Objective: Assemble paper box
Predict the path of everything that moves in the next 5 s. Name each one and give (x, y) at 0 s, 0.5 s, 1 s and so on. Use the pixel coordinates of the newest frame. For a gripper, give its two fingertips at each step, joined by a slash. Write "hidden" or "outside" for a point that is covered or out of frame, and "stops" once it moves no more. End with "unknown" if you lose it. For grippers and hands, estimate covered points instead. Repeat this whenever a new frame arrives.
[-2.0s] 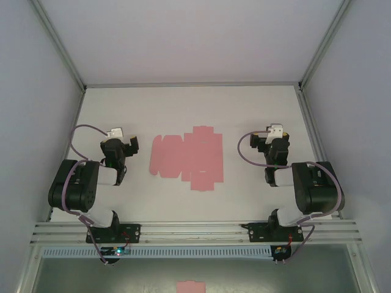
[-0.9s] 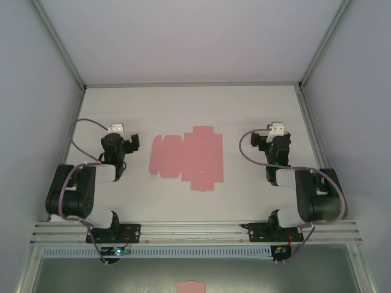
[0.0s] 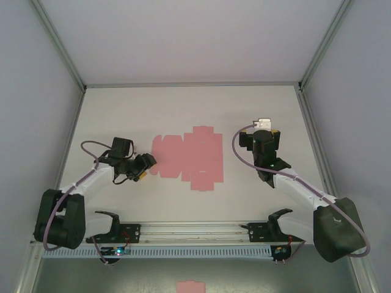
pink paper box blank: (189, 157) (190, 155) (193, 151) (196, 146) (196, 148) (200, 145) (199, 136) (196, 133) (195, 127) (202, 133) (206, 140)
robot's left gripper: (148, 171)/(156, 163) (154, 173)/(159, 167) (155, 167)/(155, 167) (160, 151)/(160, 151) (158, 149)/(159, 149) (161, 146)/(161, 146) (155, 145)/(155, 145) (153, 150)/(153, 150) (151, 158)/(154, 155) (123, 148)/(139, 139) (116, 142)/(135, 133)
robot's right gripper: (246, 130)/(269, 130) (248, 129)/(272, 130) (246, 129)/(270, 129) (239, 133)/(260, 134) (224, 148)/(235, 156) (220, 152)/(228, 160) (225, 142)/(228, 143) (226, 140)/(227, 140) (222, 126)/(223, 126) (213, 108)/(213, 108) (217, 133)/(217, 132)

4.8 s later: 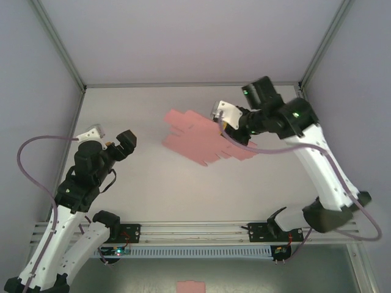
pink paper box blank: (206, 137) (204, 145) (202, 153) (199, 161) (199, 160) (199, 159) (192, 147) (185, 135) (184, 137) (183, 137) (178, 128)
robot's left gripper: (113, 142)/(132, 132) (121, 146)/(140, 137) (132, 146)/(151, 140) (159, 125)/(170, 136) (175, 126)/(179, 133) (174, 127)/(177, 132) (179, 125)/(179, 126) (183, 102)/(183, 102) (188, 98)/(189, 98) (151, 115)/(173, 121) (138, 133)/(157, 137)
robot's right gripper: (222, 132)/(222, 132) (207, 129)/(207, 129) (199, 129)/(199, 129) (198, 128)/(198, 127) (197, 128)/(197, 128) (199, 128)/(199, 128) (200, 128)/(200, 128) (197, 115)/(197, 115) (198, 114)/(198, 114) (197, 116)/(197, 116) (194, 114)/(195, 113)

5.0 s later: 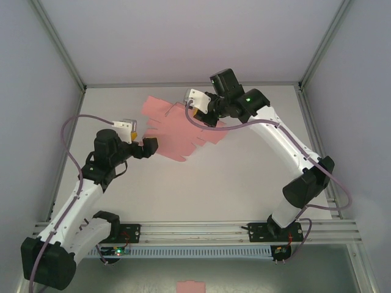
pink paper box blank: (178, 128) (179, 137) (178, 140) (175, 139) (180, 138) (180, 141) (184, 143) (189, 144) (188, 144) (186, 144) (183, 144)
robot's left gripper: (138, 133)/(157, 137) (142, 126)/(156, 135) (152, 130)/(158, 136) (154, 131)/(157, 134) (159, 131)/(161, 132) (159, 130)/(163, 132) (166, 130)/(170, 132) (171, 134)/(181, 136) (160, 137)/(176, 139) (115, 143)/(139, 137) (137, 141)/(159, 142)
robot's right gripper: (194, 114)/(194, 114) (194, 118)/(194, 118) (193, 119)/(193, 118) (191, 117)/(191, 116) (194, 114)/(194, 114) (192, 120)/(192, 120) (195, 122)/(195, 122) (201, 123)/(201, 123) (194, 122)/(194, 121) stops

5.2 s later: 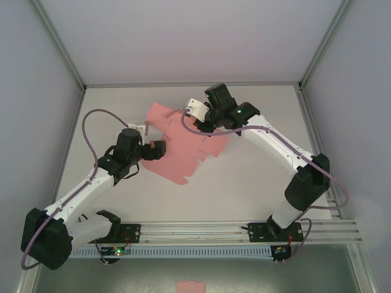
pink paper box blank: (182, 143) (185, 144) (182, 153) (180, 152) (180, 153) (181, 155) (183, 154) (184, 151) (184, 148) (179, 151) (178, 151)
robot's left gripper: (143, 141)/(164, 142) (155, 142)/(171, 143) (161, 145)/(171, 146) (154, 144)/(172, 144) (142, 139)/(160, 146) (152, 140)/(168, 151) (160, 138)/(170, 148) (147, 142)/(164, 152) (152, 141)/(167, 156) (155, 140)/(166, 153) (160, 140)/(164, 144)
robot's right gripper: (194, 121)/(194, 121) (196, 121)/(196, 121) (191, 140)/(191, 140) (191, 126)/(191, 126) (196, 133)/(196, 133) (195, 135)/(195, 135) (194, 133)/(194, 133) (196, 127)/(196, 126) (200, 131)/(199, 131) (198, 132)/(198, 132) (192, 127)/(192, 127)

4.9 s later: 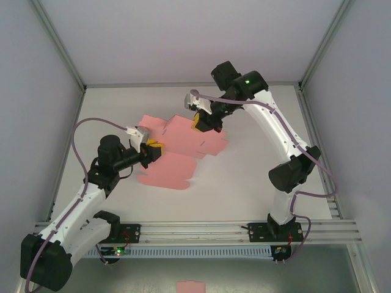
pink paper box blank: (177, 150) (182, 157) (187, 163) (192, 167) (195, 160) (193, 149) (195, 153) (197, 154) stops
robot's left gripper: (161, 140)/(164, 144) (160, 136)/(161, 136) (150, 138)/(159, 138) (131, 144)/(148, 141) (132, 146)/(152, 142) (126, 139)/(146, 133) (139, 139)/(151, 135) (162, 141)/(172, 142) (160, 143)/(170, 145) (169, 143)/(178, 146) (169, 142)/(176, 145)
robot's right gripper: (193, 129)/(193, 129) (187, 130)/(187, 130) (189, 136)/(189, 136) (194, 142)/(194, 142) (195, 135)/(195, 135) (193, 126)/(193, 125) (192, 130)/(192, 130) stops

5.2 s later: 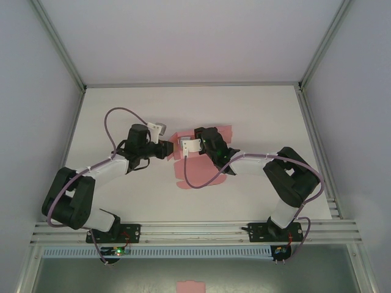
robot's left gripper: (172, 144)/(176, 145) (178, 143)/(178, 143) (178, 142)/(179, 142) (172, 142)/(177, 141) (135, 136)/(156, 129) (163, 144)/(175, 146) (172, 142)/(181, 146) (172, 140)/(183, 145) (174, 140)/(174, 140) (174, 140)/(174, 141) (171, 133)/(171, 133)
robot's right gripper: (195, 131)/(195, 131) (200, 131)/(200, 130) (204, 130)/(204, 130) (202, 130)/(202, 129) (198, 129)/(198, 129) (197, 128)/(197, 128) (197, 124)/(197, 123) (198, 124)/(198, 124) (200, 127)/(200, 124) (210, 126)/(210, 120) (206, 120)/(206, 120)

